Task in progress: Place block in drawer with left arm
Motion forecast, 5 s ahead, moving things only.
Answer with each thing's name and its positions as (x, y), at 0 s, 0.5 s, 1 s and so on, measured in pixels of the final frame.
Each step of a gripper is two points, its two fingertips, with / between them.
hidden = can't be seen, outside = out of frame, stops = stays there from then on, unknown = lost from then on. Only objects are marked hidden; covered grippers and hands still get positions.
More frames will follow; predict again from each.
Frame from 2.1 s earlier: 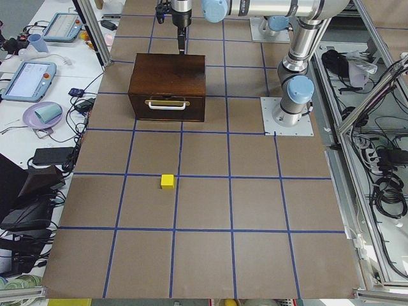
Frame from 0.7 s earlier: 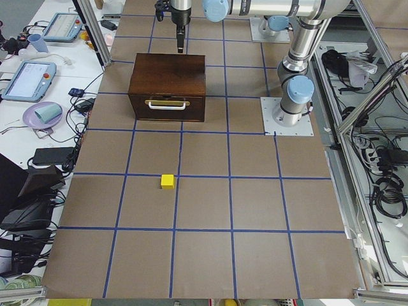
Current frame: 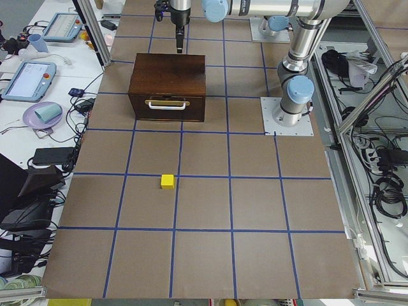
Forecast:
robot's left gripper: (180, 53)/(180, 40) (171, 58)/(172, 44) (166, 79)/(168, 64) (164, 101)/(167, 86) (163, 115)/(166, 97) (164, 121)/(166, 103) (164, 123)/(166, 105) (164, 123)/(166, 106) (165, 123)/(167, 105) stops

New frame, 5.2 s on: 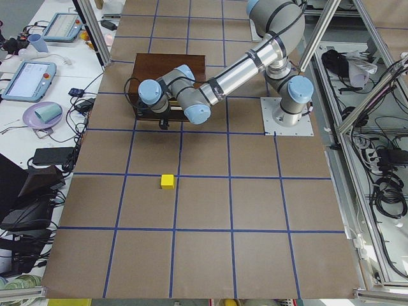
wooden drawer with white handle: (168, 93) (168, 93) (168, 93) (168, 95) (168, 97) (168, 99) (168, 101) (168, 103) stops
robot's left gripper: (167, 125)/(169, 108) (167, 125)/(168, 110) (166, 125)/(168, 110) (166, 126)/(167, 110) (167, 130)/(168, 114) (167, 133)/(169, 118) (168, 135)/(169, 119) (168, 138)/(170, 122) (168, 139)/(170, 123) stops

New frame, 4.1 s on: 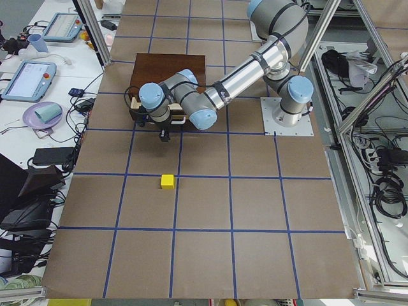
robot's left gripper: (168, 139)/(170, 123) (169, 141)/(171, 125) (169, 142)/(171, 126) (170, 142)/(171, 126) (169, 143)/(170, 127) (168, 143)/(170, 128) (167, 144)/(169, 128) (167, 144)/(169, 128) (168, 146)/(170, 130) (167, 146)/(169, 130) (163, 154)/(166, 137)

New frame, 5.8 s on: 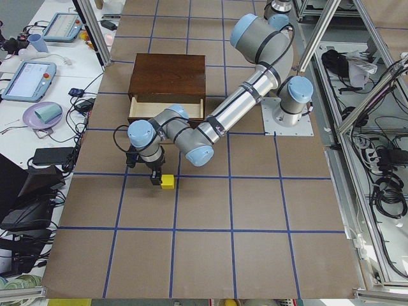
yellow block: (168, 182) (168, 182) (168, 182) (168, 182) (168, 183) (167, 181) (167, 177) (167, 158) (166, 131) (167, 121) (168, 117)
robot's left gripper: (160, 182)/(163, 163) (163, 186)/(165, 167) (164, 188)/(167, 170) (166, 191)/(169, 173) (166, 191)/(169, 175) (167, 188)/(169, 178) (166, 185)/(168, 175) (168, 166)/(170, 155) (166, 137)/(168, 126) (165, 112)/(166, 102) (168, 109)/(168, 100)

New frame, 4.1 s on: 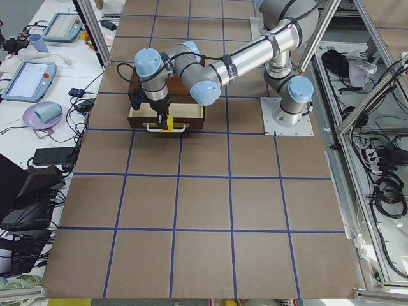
yellow block: (166, 124) (167, 120) (168, 116) stops
robot's left gripper: (166, 129)/(167, 119) (165, 108)/(166, 99) (169, 110)/(169, 101) (170, 112)/(170, 102) (169, 112)/(169, 97) (174, 100)/(174, 83) (186, 83)/(185, 67) (188, 73)/(188, 58) (188, 60)/(188, 46) (189, 51)/(189, 38) (188, 48)/(188, 35)

